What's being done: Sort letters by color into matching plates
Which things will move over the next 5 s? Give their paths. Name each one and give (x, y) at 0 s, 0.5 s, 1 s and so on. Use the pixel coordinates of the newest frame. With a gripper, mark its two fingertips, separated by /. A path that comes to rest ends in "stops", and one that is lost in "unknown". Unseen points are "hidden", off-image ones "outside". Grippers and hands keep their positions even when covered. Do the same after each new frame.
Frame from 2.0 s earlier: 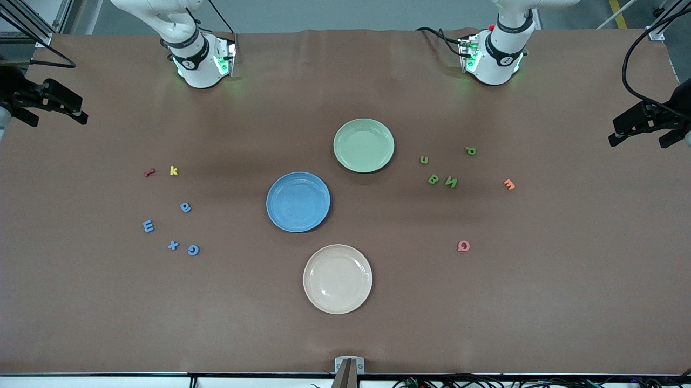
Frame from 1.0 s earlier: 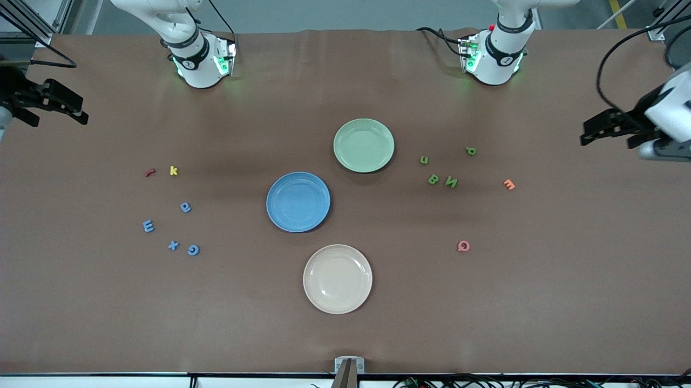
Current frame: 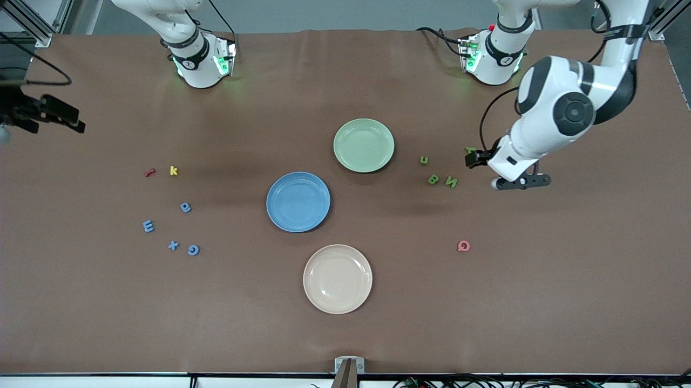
robot's left gripper: (471, 166)/(502, 163) (460, 163)/(488, 161) (460, 160)/(486, 157) (460, 157)/(486, 156) (459, 155)/(483, 154) (459, 153)/(481, 152) (462, 154)/(477, 153) (466, 154)/(474, 154) (469, 156)/(477, 155) (438, 151)/(446, 149) (386, 140)/(394, 138)
robot's right gripper: (41, 132)/(84, 131) (70, 182)/(106, 184) (102, 208)/(130, 210) (128, 215)/(150, 216) (131, 222)/(152, 223) (134, 224)/(156, 224) (139, 228)/(156, 228) (145, 227)/(152, 227) (149, 225)/(157, 225) (219, 214)/(226, 216) (285, 189)/(292, 192)

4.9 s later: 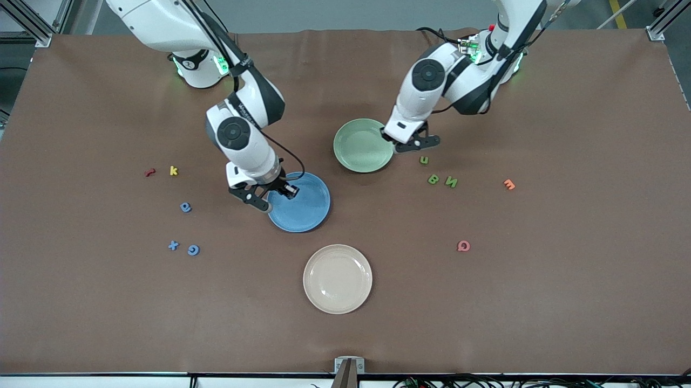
blue letter x: (173, 246) (173, 246) (173, 246) (173, 246) (173, 246) (173, 246) (173, 246) (175, 245) (177, 245) hidden (302, 211)
robot's left gripper: (393, 142)/(401, 140) (367, 142)/(375, 140) (364, 143)/(371, 141) (362, 138)/(370, 136) (361, 152)/(386, 146) (401, 173)/(430, 170) (433, 181)/(461, 180) (443, 176)/(470, 180) (443, 174)/(469, 178) (444, 175)/(464, 180) (442, 178)/(459, 182)
robot's right gripper: (283, 190)/(290, 193) (272, 190)/(291, 201) (204, 214)/(231, 221) (163, 227)/(183, 230) (164, 238)/(180, 239) (162, 243)/(178, 244) (166, 243)/(181, 244) (169, 244)/(177, 244) (193, 235)/(201, 237) (273, 209)/(280, 212) (297, 199)/(305, 205)

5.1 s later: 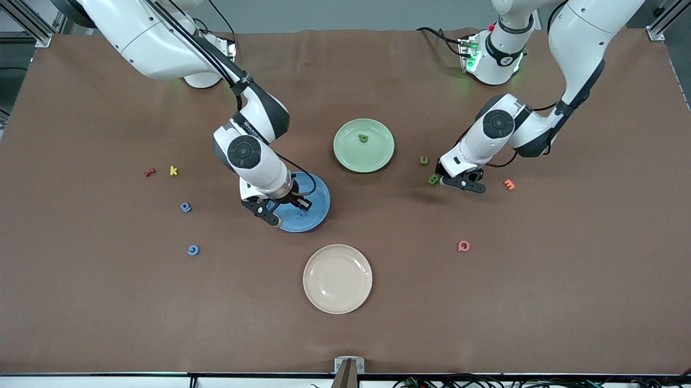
robot's left gripper: (442, 178)/(459, 183) (449, 183)/(460, 185) (450, 184)/(460, 186) (440, 182)/(450, 184) (404, 158)/(415, 158) (379, 132)/(388, 133) (376, 129)/(386, 129) (373, 130)/(384, 131) (367, 135)/(392, 135) (382, 153)/(409, 153) (409, 176)/(436, 170)
robot's right gripper: (295, 199)/(305, 206) (266, 202)/(290, 215) (200, 225)/(228, 230) (177, 237)/(204, 240) (181, 238)/(207, 240) (178, 247)/(203, 248) (185, 251)/(198, 252) (188, 251)/(197, 252) (251, 224)/(261, 228) (295, 198)/(304, 203) (295, 192)/(313, 204)

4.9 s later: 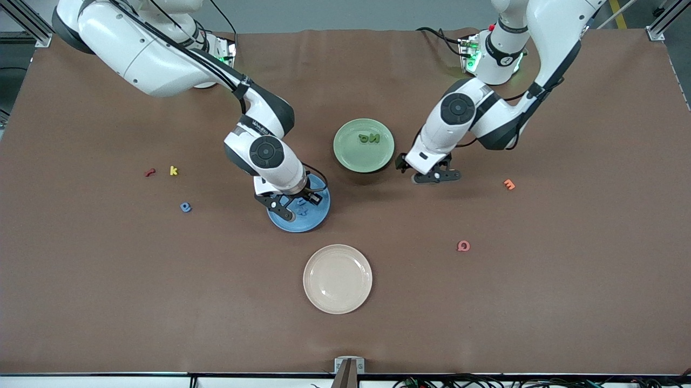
robot's left gripper: (404, 171)/(431, 168) (419, 185)/(443, 171) (424, 189)/(444, 172) (426, 190)/(444, 173) (423, 187)/(439, 172) (426, 184)/(434, 177) (426, 184)/(434, 177) (413, 182)/(421, 176) (376, 158)/(384, 152) (362, 144)/(370, 138) (353, 146)/(360, 140)
robot's right gripper: (300, 190)/(314, 199) (258, 201)/(284, 214) (197, 195)/(226, 201) (173, 194)/(200, 197) (168, 197)/(194, 199) (173, 200)/(199, 203) (172, 207)/(196, 208) (174, 207)/(195, 208) (174, 207)/(194, 208) (179, 207)/(191, 208) (205, 205)/(217, 207)

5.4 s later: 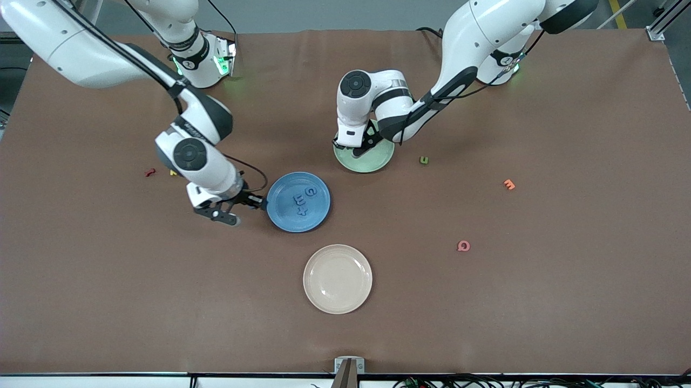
robot's left gripper: (347, 146)/(355, 141) (341, 150)/(357, 139) (347, 166)/(369, 152) (381, 165)/(408, 159) (414, 158)/(443, 157) (418, 155)/(446, 156) (415, 152)/(441, 153) (410, 148)/(433, 149) (414, 150)/(431, 152) (416, 158)/(433, 160) (417, 159)/(430, 161)
robot's right gripper: (246, 201)/(258, 205) (272, 198)/(285, 203) (268, 194)/(293, 206) (261, 193)/(286, 205) (241, 202)/(268, 211) (182, 201)/(213, 204) (106, 184)/(141, 184) (79, 157)/(118, 156) (69, 142)/(110, 140) (66, 135)/(108, 133) (61, 129)/(102, 127)

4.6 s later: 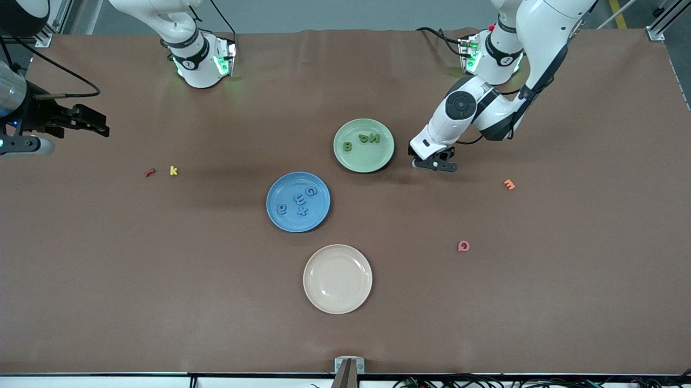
robot's left gripper: (415, 158)/(433, 161) (418, 159)/(430, 161) (421, 161)/(429, 162) (425, 164)/(432, 165) (404, 151)/(412, 151) (370, 144)/(378, 144) (361, 150)/(369, 150) (361, 153)/(368, 153) (354, 157)/(379, 156) (380, 173)/(409, 171) (428, 175)/(461, 170)
robot's right gripper: (65, 134)/(107, 132) (62, 129)/(103, 127) (54, 126)/(97, 124) (37, 118)/(82, 116) (38, 120)/(83, 118) (42, 113)/(87, 112) (38, 103)/(83, 102) (36, 106)/(82, 104) (31, 113)/(78, 111) stops

